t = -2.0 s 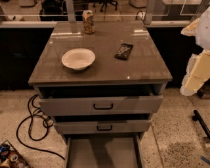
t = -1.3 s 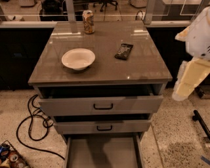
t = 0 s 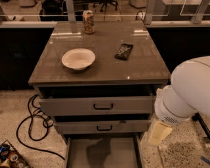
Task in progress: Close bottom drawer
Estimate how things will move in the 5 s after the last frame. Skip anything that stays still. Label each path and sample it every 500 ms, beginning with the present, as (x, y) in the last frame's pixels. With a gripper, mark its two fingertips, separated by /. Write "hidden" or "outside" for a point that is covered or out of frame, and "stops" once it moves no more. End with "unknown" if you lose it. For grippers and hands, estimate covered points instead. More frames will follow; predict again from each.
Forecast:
white gripper with yellow fingers: (158, 90)/(152, 143) (158, 92)/(153, 145) (162, 108)/(160, 162) (163, 123)/(166, 167) (156, 135)/(159, 167) (154, 136)/(157, 167) (151, 137)/(154, 167) (147, 143)/(150, 167) (142, 150)/(145, 167) (136, 151)/(139, 167) (134, 152)/(136, 167)

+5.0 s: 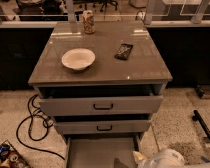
white gripper with yellow fingers: (134, 152)/(136, 167) (130, 151)/(132, 167) (126, 153)/(126, 167) (122, 158)/(121, 167) (118, 163)/(117, 167) (118, 166)/(116, 167) (117, 167)/(116, 167) stops

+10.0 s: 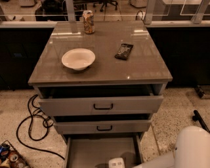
white gripper with yellow fingers: (114, 167)/(114, 167) (113, 167)/(113, 167) (113, 165)/(113, 167) (113, 164)/(113, 166) (114, 163)/(114, 165) (115, 161)/(115, 164) (115, 159)/(115, 161) (115, 159)/(115, 161) (115, 159)/(115, 161) (116, 155)/(115, 164) (118, 147)/(114, 167)

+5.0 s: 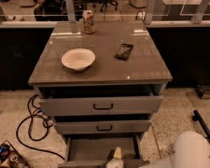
white gripper with yellow fingers: (118, 147)/(114, 167) (120, 148)/(115, 167) (121, 153)/(118, 167) (122, 158)/(120, 167) (121, 162)/(121, 164) (122, 166)/(121, 167) (123, 167)/(122, 167) (122, 167)/(122, 167) (121, 166)/(121, 167) (121, 162)/(120, 164) (121, 158)/(121, 161)

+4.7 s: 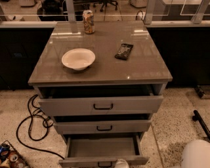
gray drawer with black handle: (104, 149) (104, 147) (103, 146) (103, 144) (103, 143) (103, 142) (103, 141) (103, 140) stops
white gripper with yellow fingers: (121, 160)/(120, 162) (121, 158)/(121, 160) (122, 155)/(122, 157) (123, 151)/(123, 153) (124, 150)/(123, 152) (124, 148)/(124, 150) (125, 146)/(124, 148) (125, 144)/(125, 146) (126, 143)/(125, 145) stops

